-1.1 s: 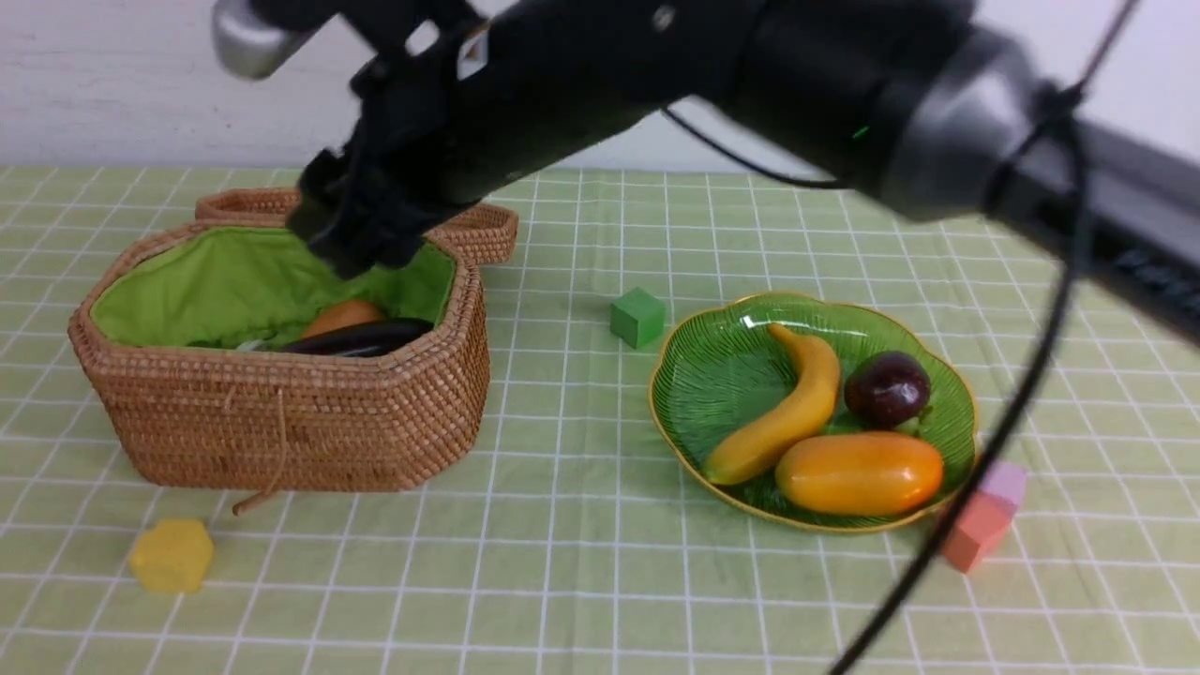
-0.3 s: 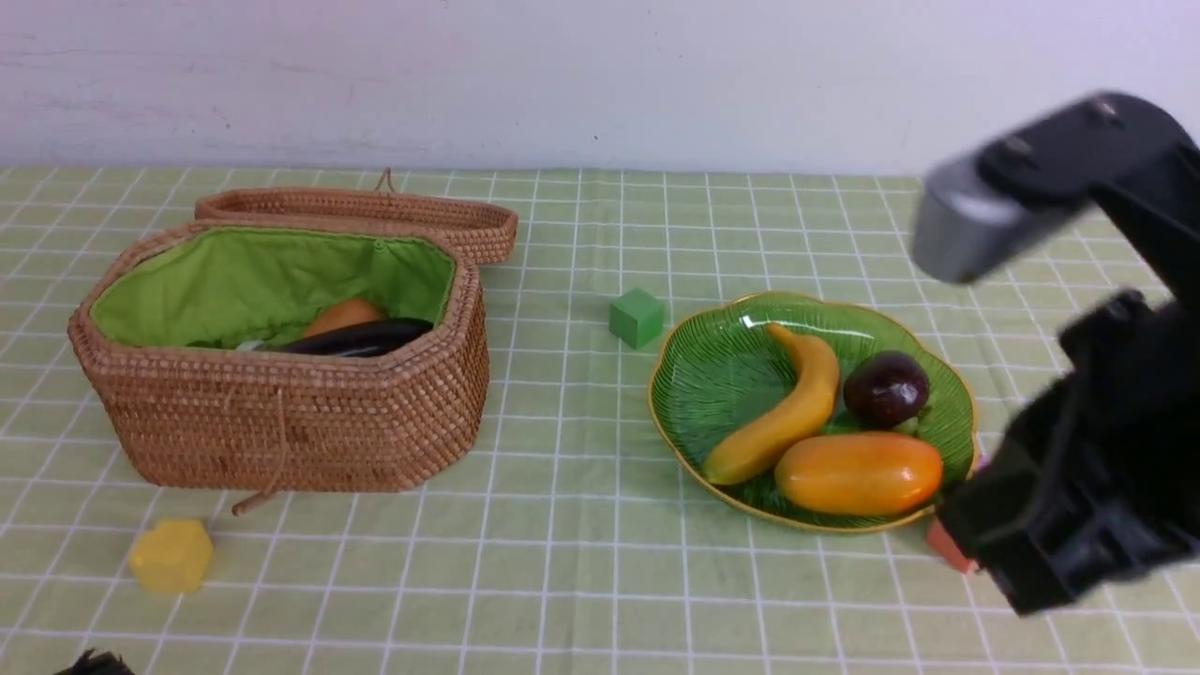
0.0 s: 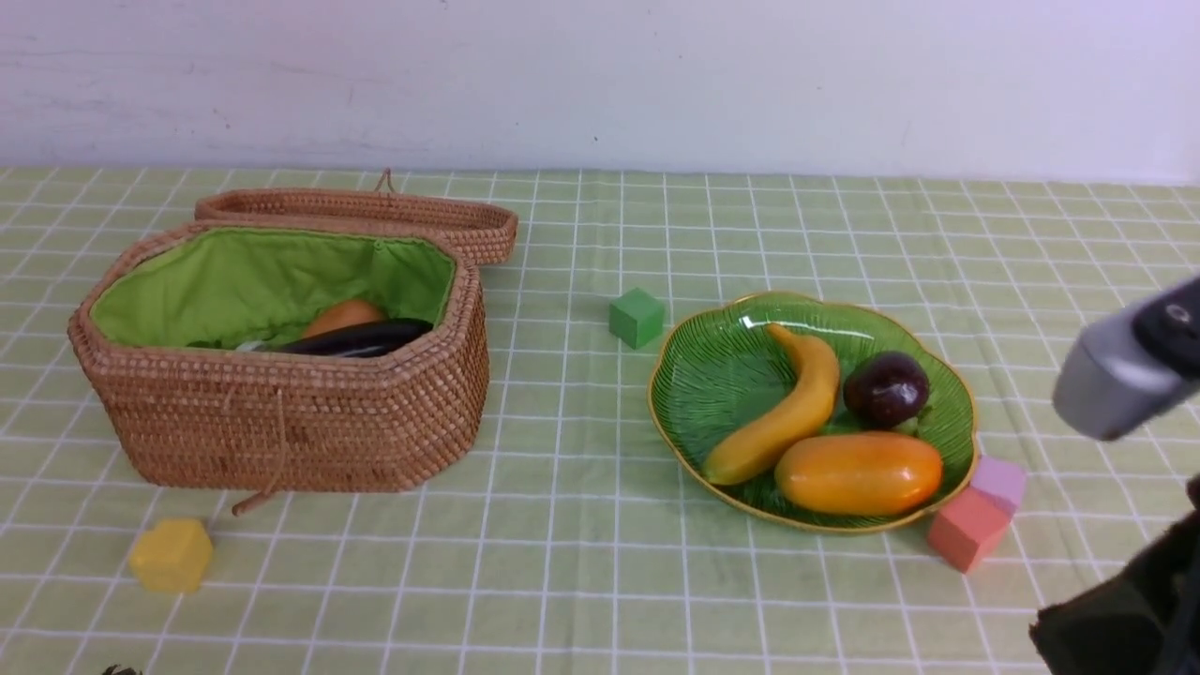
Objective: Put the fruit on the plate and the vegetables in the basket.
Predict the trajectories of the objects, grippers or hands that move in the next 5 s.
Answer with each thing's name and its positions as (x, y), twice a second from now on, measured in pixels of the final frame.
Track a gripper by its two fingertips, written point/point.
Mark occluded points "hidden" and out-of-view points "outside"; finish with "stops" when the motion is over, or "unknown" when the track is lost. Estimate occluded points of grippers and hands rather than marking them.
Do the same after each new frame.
robot's left gripper: outside outside outside outside outside outside (58, 648)/(58, 648) outside stops
robot's right gripper: (1045, 649)/(1050, 645) (1113, 667)/(1119, 662) outside outside outside outside stops

